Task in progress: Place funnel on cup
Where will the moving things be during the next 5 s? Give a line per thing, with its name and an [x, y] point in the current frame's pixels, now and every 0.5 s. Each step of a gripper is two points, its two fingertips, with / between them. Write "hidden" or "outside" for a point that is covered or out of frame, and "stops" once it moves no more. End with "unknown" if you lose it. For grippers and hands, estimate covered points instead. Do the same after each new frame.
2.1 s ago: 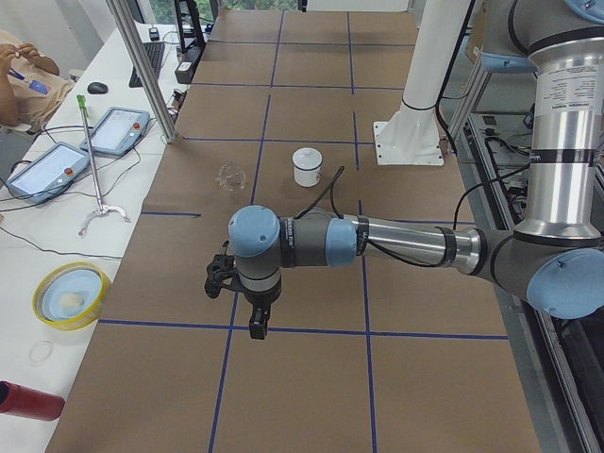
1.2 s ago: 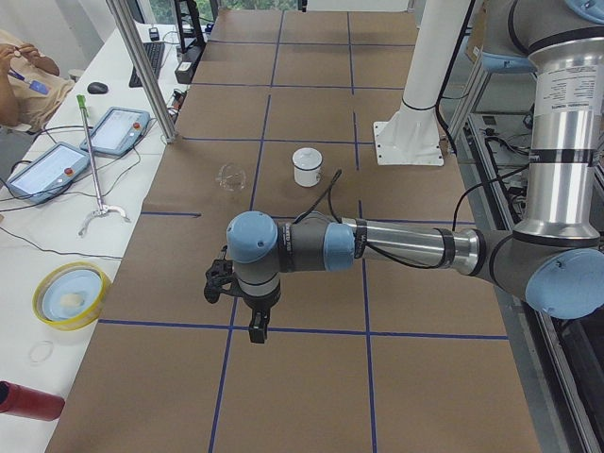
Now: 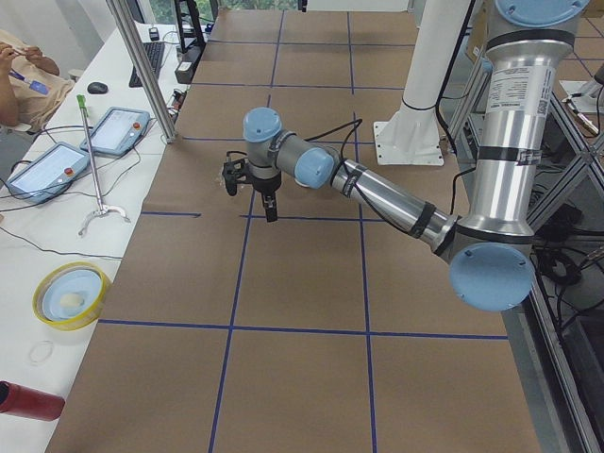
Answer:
robot's left gripper: [270, 223]/[267, 197] [287, 174]/[278, 154] [307, 160]/[296, 143] [310, 156]/[299, 141] [313, 159]/[302, 145] [313, 159]/[304, 148] [312, 157]/[307, 151] [311, 155]/[307, 149] [311, 154]/[307, 148] [310, 150]/[306, 145] [304, 141]/[299, 135]

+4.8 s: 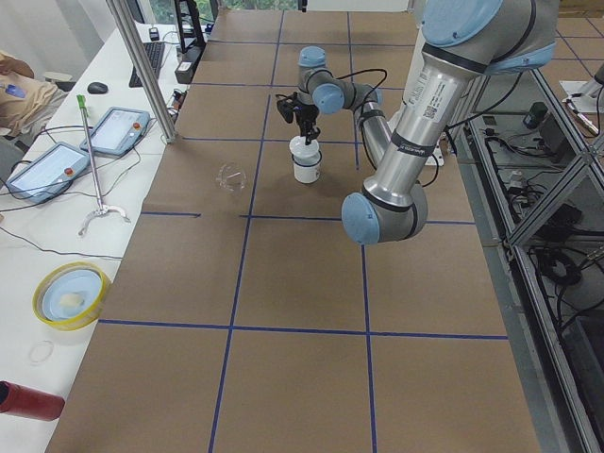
white round lid: [304, 145] [304, 154] [309, 172] [316, 182] [322, 192] [327, 198] stops
robot's left gripper: [308, 145]/[304, 139] [303, 144]/[299, 137] [315, 171]/[311, 164] [326, 191]/[322, 185] [330, 195]/[326, 188] [332, 199]/[326, 189] [325, 199]/[313, 182] [290, 185]/[276, 167] [259, 172]/[243, 154] [246, 174]/[230, 156] [236, 174]/[222, 157]

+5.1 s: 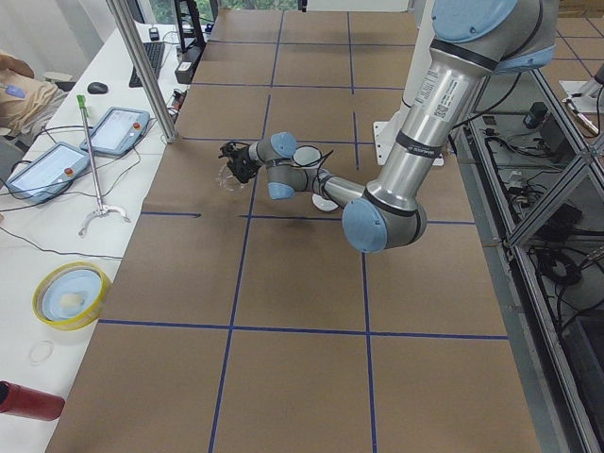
clear funnel: [231, 177] [231, 177] [229, 177] [240, 166] [263, 147] [285, 130] [298, 139] [309, 148] [310, 151] stops
robot's left gripper: [235, 174]/[221, 158] [229, 176]/[218, 162] [223, 171]/[219, 165] [221, 152]/[221, 151] [244, 126]/[243, 125] [274, 123]/[273, 122] [288, 133]/[287, 132] [299, 143]/[298, 142] [301, 145]/[300, 145] stops

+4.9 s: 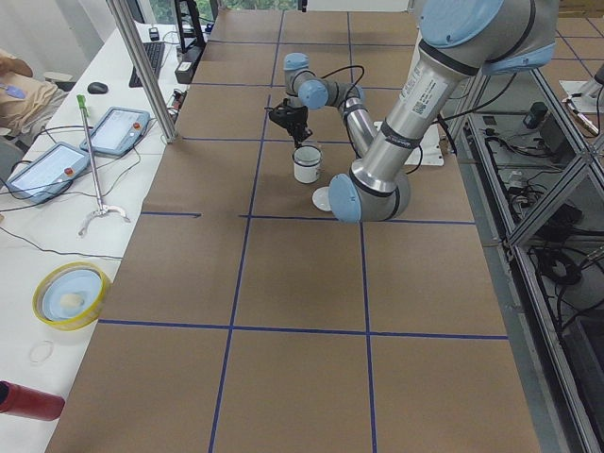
robot's left gripper: [299, 149]/[299, 148] [302, 151]/[296, 146] [301, 148]/[288, 136] [270, 163]/[266, 146] [239, 222]/[244, 199] [245, 298]/[254, 267] [257, 326]/[265, 291] [257, 332]/[266, 296] [256, 330]/[265, 295] [251, 330]/[262, 295] [257, 334]/[267, 300]

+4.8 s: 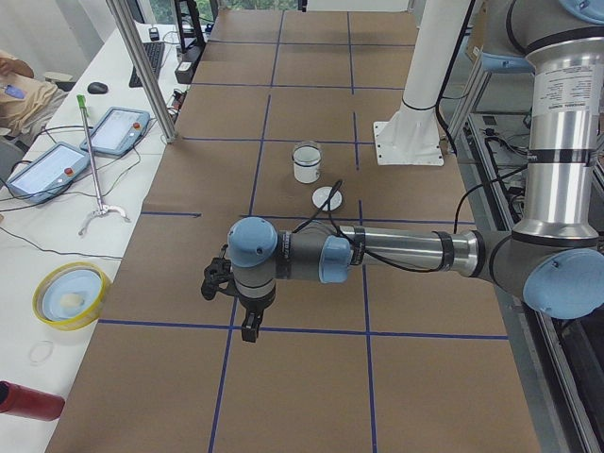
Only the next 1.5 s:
robot's left gripper: [254, 334]/[264, 300] [264, 336]/[272, 302] [269, 339]/[277, 304] [270, 339]/[277, 304]

